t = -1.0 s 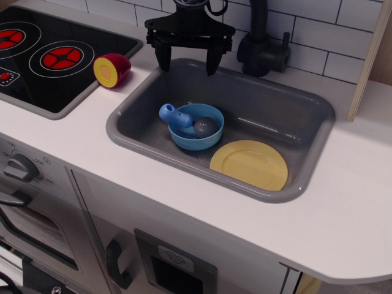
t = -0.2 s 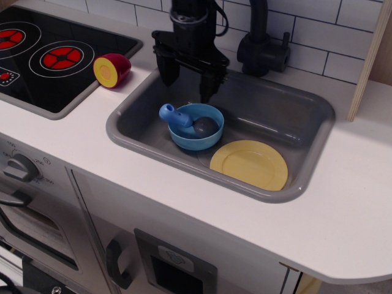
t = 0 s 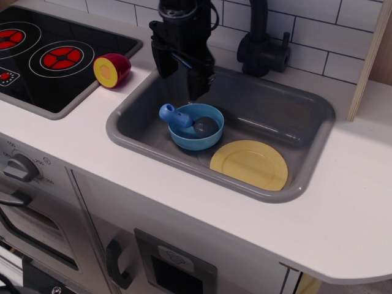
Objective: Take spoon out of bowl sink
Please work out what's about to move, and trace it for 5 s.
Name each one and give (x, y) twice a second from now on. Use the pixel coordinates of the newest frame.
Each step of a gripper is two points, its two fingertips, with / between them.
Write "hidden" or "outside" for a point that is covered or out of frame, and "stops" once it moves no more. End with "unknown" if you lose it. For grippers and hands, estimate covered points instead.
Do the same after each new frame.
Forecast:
blue-handled gray spoon: (188, 121) (188, 121) (188, 121) (188, 121) (188, 121) (187, 122) (185, 122) (188, 98) (195, 79) (224, 103) (242, 133)
black robot gripper: (165, 77)/(194, 99) (172, 75)/(174, 102) (171, 88)/(160, 117) (175, 94)/(161, 122) (178, 99)/(162, 125) (171, 108)/(163, 123) (168, 110)/(161, 122) (169, 89)/(163, 101) (175, 73)/(168, 85) (202, 95)/(196, 106) (220, 123)/(213, 135)

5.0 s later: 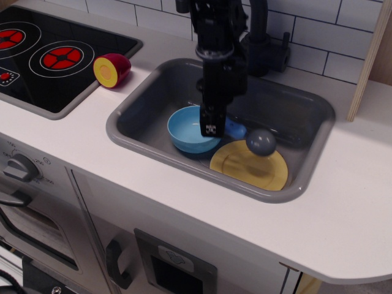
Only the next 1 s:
blue-handled gray spoon: (242, 133) (247, 147) (244, 164)
black robot gripper: (220, 123)/(213, 135) (225, 137)/(219, 149) (228, 145)/(221, 158)

